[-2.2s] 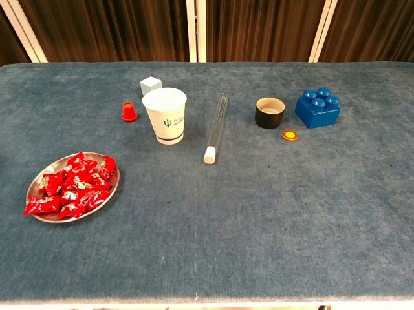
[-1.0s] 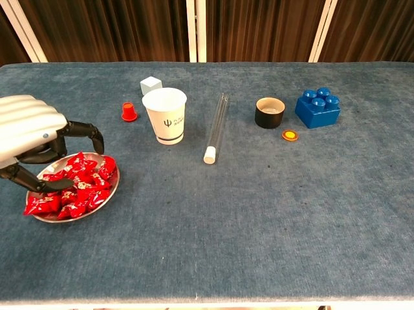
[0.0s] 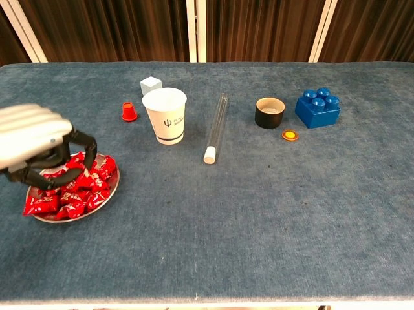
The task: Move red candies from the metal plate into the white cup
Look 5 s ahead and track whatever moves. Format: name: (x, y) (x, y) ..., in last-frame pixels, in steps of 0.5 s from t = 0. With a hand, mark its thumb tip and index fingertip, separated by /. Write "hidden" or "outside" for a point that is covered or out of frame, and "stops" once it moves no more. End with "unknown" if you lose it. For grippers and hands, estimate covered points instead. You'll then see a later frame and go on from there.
red wrapped candy: (78, 169) (133, 87) (161, 83) hidden hidden hidden hidden hidden hidden hidden hidden
red wrapped candy: (98, 181) (98, 181) (98, 181) (98, 181) (98, 181) (98, 182) (97, 184) (107, 153) (140, 91) (163, 76) hidden
white robot hand with black fingers: (81, 170)/(87, 167) (132, 84)/(139, 82) (160, 79)/(164, 77) (137, 88)/(147, 72) (106, 110)/(122, 83) (87, 180)/(105, 158) (88, 188)/(101, 172) (102, 158)/(109, 145) (136, 96)/(140, 84) (155, 87)/(163, 70) (135, 97)/(151, 67)

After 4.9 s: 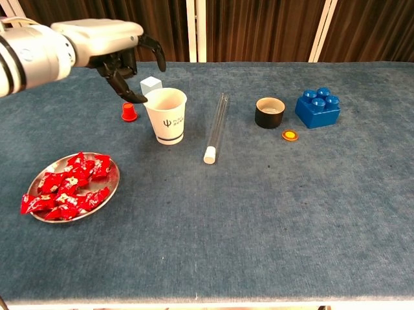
red wrapped candy: (101, 167) (101, 167) (101, 168) (102, 169) (104, 168) (106, 156) (117, 107) (152, 79) (162, 92) hidden hidden
white robot hand with black fingers: (146, 99)/(163, 70) (98, 119)/(113, 92) (83, 168)/(97, 144) (91, 181)/(104, 158) (95, 179)/(103, 160) (97, 161)/(102, 148) (108, 113)/(112, 98) (143, 84)/(146, 73) (143, 93)/(146, 86) (97, 103)/(104, 85) (45, 164)/(56, 141)

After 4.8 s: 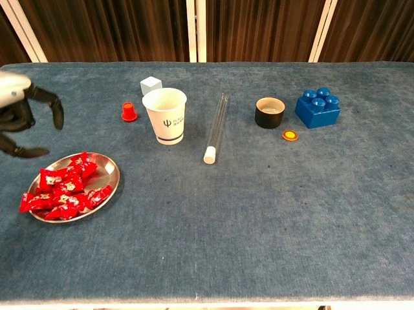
red wrapped candy: (53, 178) (54, 178) (54, 178) (51, 179) (54, 169) (109, 112) (152, 90) (163, 99) (162, 112) stops
red wrapped candy: (69, 185) (72, 185) (72, 185) (72, 185) (76, 186) (79, 187) stops
white robot hand with black fingers: (49, 152)/(59, 129) (39, 183)/(52, 161) (51, 187)/(60, 163) (49, 189)/(58, 169) (54, 178)/(60, 163) (110, 119)/(114, 106) (151, 96)/(154, 84) (148, 90)/(156, 74) (104, 112)/(119, 90) (75, 169)/(93, 145) (75, 191)/(92, 171)

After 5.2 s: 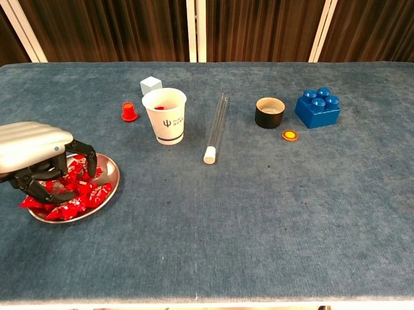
red wrapped candy: (80, 188) (84, 183) (105, 146) (160, 85) (170, 87) (166, 107) stops
red wrapped candy: (88, 167) (87, 167) (88, 166) (88, 166) (88, 166) (88, 166) (88, 166) (88, 166) (88, 168) (90, 162) (112, 110)
red wrapped candy: (72, 172) (72, 173) (72, 176) (72, 175) (72, 175) (72, 175) (72, 176) (71, 175) (66, 172) (63, 173) (63, 176)
white robot hand with black fingers: (76, 194)/(91, 176) (83, 188)/(91, 176) (102, 151)/(109, 139) (159, 89)/(164, 78) (165, 86)/(170, 73) (130, 102)/(143, 74) (85, 140)/(99, 118) (79, 170)/(95, 150) (78, 177)/(91, 160) (84, 167)/(91, 156) (108, 114)/(114, 103)

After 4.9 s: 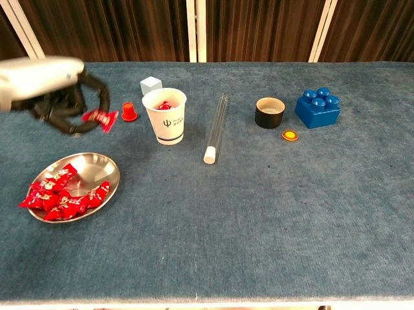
red wrapped candy: (100, 119) (157, 77) (166, 90) (158, 100) (157, 101) stops
red wrapped candy: (63, 176) (63, 176) (63, 176) (63, 176) (63, 176) (64, 176) (64, 177) (65, 169) (84, 135) (150, 78) (161, 91)
white robot hand with black fingers: (97, 123)/(103, 112) (154, 81)/(159, 70) (160, 88)/(167, 80) (126, 86)/(140, 66) (69, 146)/(82, 124) (62, 179)/(72, 154) (64, 189)/(71, 167) (69, 177)/(72, 162) (91, 142)/(93, 129) (155, 85)/(157, 73) (166, 99)/(167, 90)

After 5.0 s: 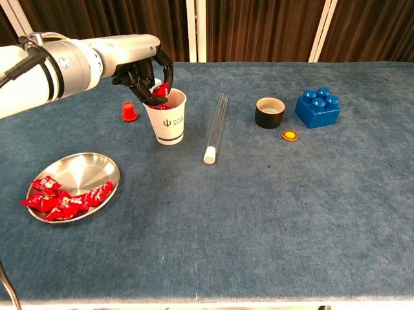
red wrapped candy: (161, 91) (160, 101) stops
red wrapped candy: (46, 185) (46, 185) (46, 185) (47, 185) (49, 183) (50, 182) (60, 164) (139, 76) (164, 80) (155, 87) (154, 96)
white robot hand with black fingers: (166, 99)/(167, 90) (164, 103)/(172, 80) (98, 105)/(109, 79) (61, 161)/(76, 136) (47, 187)/(61, 165) (52, 193)/(65, 175) (63, 171)/(70, 159) (142, 83)/(146, 70) (167, 85)/(168, 76) (155, 93)/(157, 82) (148, 92)/(161, 69)

